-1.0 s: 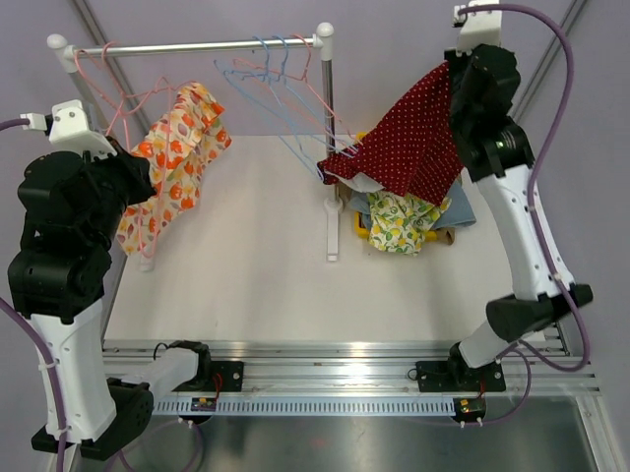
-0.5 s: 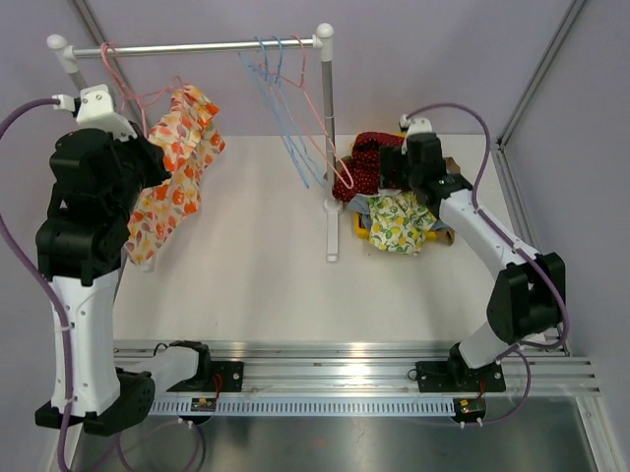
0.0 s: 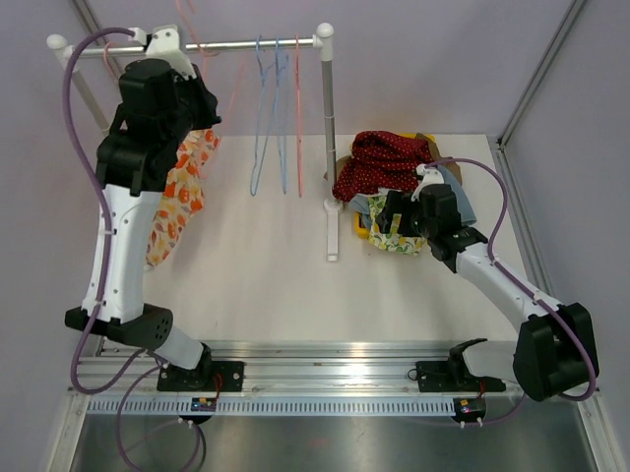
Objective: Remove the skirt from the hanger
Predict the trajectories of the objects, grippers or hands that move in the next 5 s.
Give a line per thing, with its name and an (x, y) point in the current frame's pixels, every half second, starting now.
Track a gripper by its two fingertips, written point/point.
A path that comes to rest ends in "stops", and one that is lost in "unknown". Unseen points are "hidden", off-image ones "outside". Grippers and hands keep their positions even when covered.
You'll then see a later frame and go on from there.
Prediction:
orange floral skirt: (177, 183) (175, 181) (174, 179) (171, 170) (161, 158) (150, 155) (157, 173) (162, 184) (168, 181) (204, 204) (310, 232)
pink wire hanger: (212, 87) (229, 101) (223, 106) (220, 108) (223, 109) (228, 114) (231, 116) (230, 117) (231, 109) stops
pink wire hanger: (138, 123) (131, 124) (136, 125) (136, 124) (120, 113) (109, 111) (116, 128) (119, 140) (125, 140) (135, 143) (131, 148)
robot's left gripper: (214, 99)/(214, 99) (228, 133)/(229, 133) (121, 146)/(166, 132) (115, 156)/(151, 141) (137, 130)/(138, 130) (137, 144)/(138, 144) (144, 159)/(144, 159) (144, 164)/(144, 163) (149, 163)/(149, 162) (152, 166)/(152, 166) (140, 163)/(141, 163)
robot's right gripper: (377, 219)/(408, 220) (375, 220)/(405, 221) (378, 218)/(408, 220) (376, 222)/(406, 223) (377, 224)/(406, 226) (348, 198)/(376, 187) (199, 268)/(219, 229) (174, 251)/(199, 212) (175, 216)/(175, 216) (286, 250)/(286, 250) (386, 249)/(386, 249)

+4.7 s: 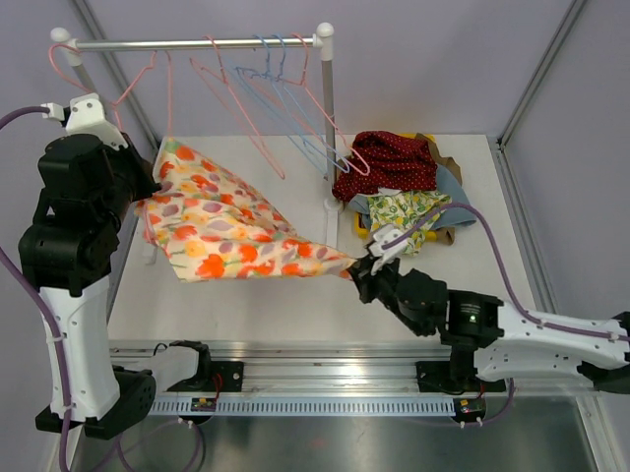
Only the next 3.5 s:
orange floral skirt: (227, 225) (381, 237) (412, 227) (379, 205) (368, 204) stops
pink wire hanger: (134, 143) (129, 152) (136, 150) (149, 141) (178, 109) (185, 110) (182, 115) (178, 115)
robot's left gripper: (148, 164)/(148, 163) (139, 168)/(140, 168) (146, 200)/(147, 200) (159, 178)/(159, 178) (191, 117)/(191, 117) (181, 141)/(209, 136) (139, 182)/(185, 172) (172, 262)/(210, 258)
robot's right gripper: (345, 260)/(345, 260) (381, 211)/(381, 211) (444, 77)/(444, 77) (388, 140)/(397, 139) (364, 214)/(396, 213) (377, 202)/(412, 202) (409, 191)/(448, 193) (467, 248)/(495, 239)

